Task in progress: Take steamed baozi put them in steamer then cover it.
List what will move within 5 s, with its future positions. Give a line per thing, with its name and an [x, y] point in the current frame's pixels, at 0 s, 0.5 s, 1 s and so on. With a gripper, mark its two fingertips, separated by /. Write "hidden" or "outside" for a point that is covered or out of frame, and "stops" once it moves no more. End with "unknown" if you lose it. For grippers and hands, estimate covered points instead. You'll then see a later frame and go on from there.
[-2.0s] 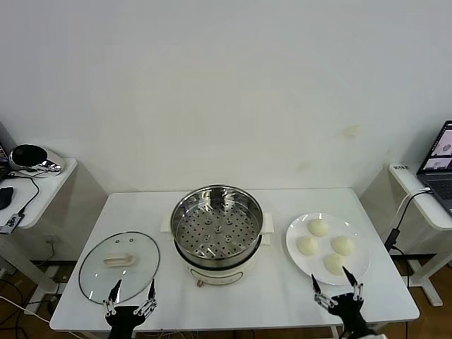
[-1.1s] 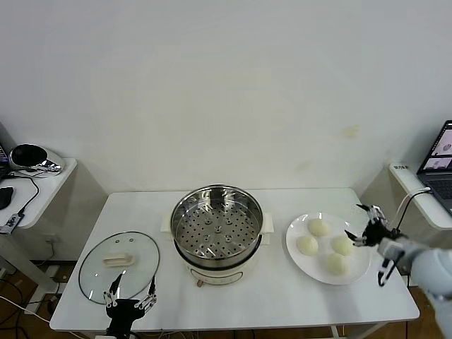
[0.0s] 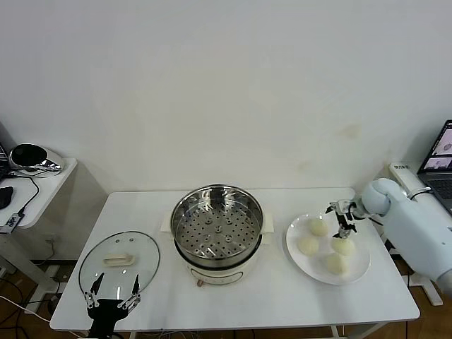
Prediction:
white baozi: [318, 227] [318, 227] [319, 226] [321, 216] [300, 181] [241, 172] [214, 197] [217, 205] stops
robot's left gripper: [105, 272]/[139, 273] [102, 271]/[137, 273] [103, 271]/[137, 272] [102, 270]/[137, 272] [103, 266]/[137, 268] [99, 267]/[133, 269] [96, 265]/[131, 266] [96, 263]/[132, 264] [97, 263]/[132, 264] [101, 257]/[136, 259] [99, 255]/[135, 257]
robot's right gripper: [327, 213]/[333, 236] [319, 214]/[325, 235] [317, 218]/[322, 234] [321, 209]/[325, 223] [289, 165]/[294, 180] [228, 170]/[239, 185] [206, 195]/[222, 204] [210, 204]/[227, 209] [208, 194]/[232, 203] [251, 181]/[268, 204] [307, 203]/[318, 229]

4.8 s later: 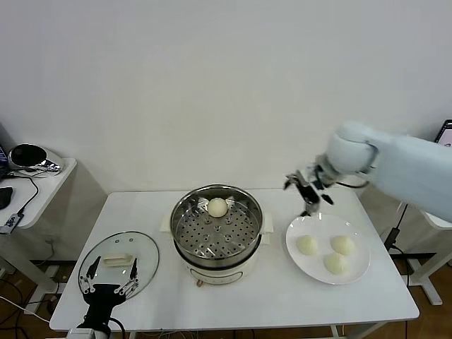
white baozi: [307, 245] [307, 245] [307, 245] [307, 245] [308, 243] [302, 214] [273, 187] [223, 199] [204, 217] [197, 222] [194, 223]
robot's left gripper: [102, 255]/[137, 257] [96, 257]/[132, 258] [92, 258]/[129, 259] [92, 257]/[128, 258] [91, 257]/[128, 258] [95, 254]/[131, 255] stops
robot's right gripper: [292, 193]/[305, 219] [317, 214]/[326, 239] [312, 230]/[321, 254] [306, 232]/[314, 254] [308, 236]/[314, 252] [309, 209]/[314, 224] [269, 176]/[274, 194] [221, 190]/[224, 208] [206, 209]/[208, 227] [197, 214]/[198, 231] [199, 203]/[200, 227]

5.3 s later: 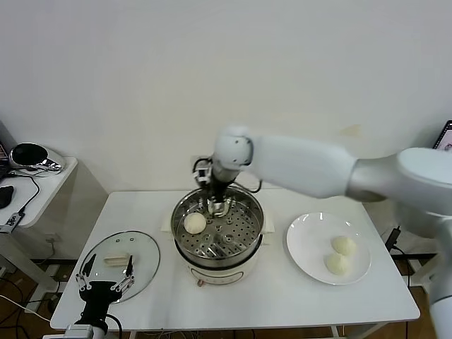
white baozi: [336, 264] [336, 264] [336, 264] [336, 264] [336, 264] [336, 264] [330, 243] [293, 203] [258, 198] [237, 218] [217, 239]
robot's left gripper: [96, 253]/[132, 254] [99, 251]/[134, 253] [100, 255]/[135, 257] [98, 257]/[134, 259] [98, 258]/[134, 260] [98, 257]/[133, 259] [98, 256]/[134, 258] [97, 253]/[133, 255] [90, 252]/[127, 253] stops
robot's right gripper: [213, 191]/[217, 216] [278, 193]/[288, 219] [328, 224]/[340, 250] [340, 242]/[353, 268] [338, 248]/[349, 273] [335, 254]/[342, 271] [333, 240]/[339, 256] [297, 185]/[304, 202] [228, 189]/[240, 205] [209, 221]/[227, 231] [205, 236]/[225, 242]

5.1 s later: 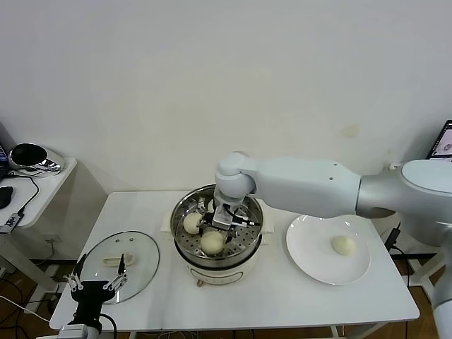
white baozi: [343, 245] [343, 245] [343, 245] [343, 245] [343, 245] [343, 245] [343, 240] [332, 216] [283, 185] [245, 200] [238, 218]
robot's right gripper: [203, 236]/[226, 243] [218, 208]/[243, 222] [293, 188]/[308, 212] [339, 212]/[349, 237] [350, 226]/[356, 251] [344, 231]/[350, 254] [344, 235]/[349, 253] [338, 209]/[342, 226] [286, 173]/[290, 191] [243, 189]/[246, 208] [239, 209]/[242, 227]

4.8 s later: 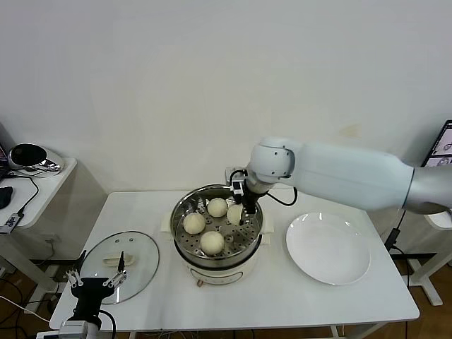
white baozi: [237, 215] [240, 224] stops
glass lid with cream handle: [119, 268] [119, 268] [119, 268] [119, 268] [119, 268] [119, 268] [119, 268] [119, 268] [115, 266] [110, 264] [105, 262]
robot's left gripper: [87, 249]/[124, 250] [88, 248]/[124, 250] [86, 248]/[123, 249] [87, 252]/[123, 252] [86, 261]/[122, 262] [77, 258]/[107, 269] [99, 252]/[110, 269] [110, 241]/[117, 258] [110, 233]/[115, 250] [112, 235]/[115, 243] [103, 235]/[104, 237]
robot's right gripper: [240, 204]/[243, 222] [242, 213]/[244, 231] [240, 200]/[243, 225] [240, 176]/[233, 203] [277, 173]/[254, 192] [353, 227]/[323, 231] [399, 256]/[365, 251] [410, 269]/[375, 263] [411, 275]/[376, 268] [407, 277]/[373, 270] [402, 275]/[367, 269]

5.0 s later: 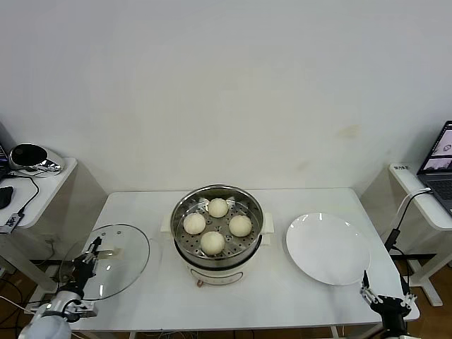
glass lid with cream handle: [105, 262] [131, 242] [158, 221] [188, 211] [212, 216] [217, 219] stops
robot's left gripper: [103, 235]/[104, 237] [78, 210]/[79, 212] [127, 188]/[128, 190] [179, 180]/[180, 182] [207, 185]/[207, 187] [214, 190]/[214, 192] [215, 191]/[215, 194] [213, 192]/[213, 193] [210, 189]/[212, 200] [188, 203]/[207, 224] [140, 261]/[174, 268]
robot's right gripper: [402, 275]/[367, 269] [390, 268]/[356, 265] [380, 266]/[347, 265] [374, 264]/[342, 264] [371, 264]/[339, 264] [369, 264]/[336, 265] [368, 264]/[336, 265] [367, 265]/[335, 266] [366, 265]/[334, 267] [360, 264]/[329, 266] [344, 265]/[314, 270]

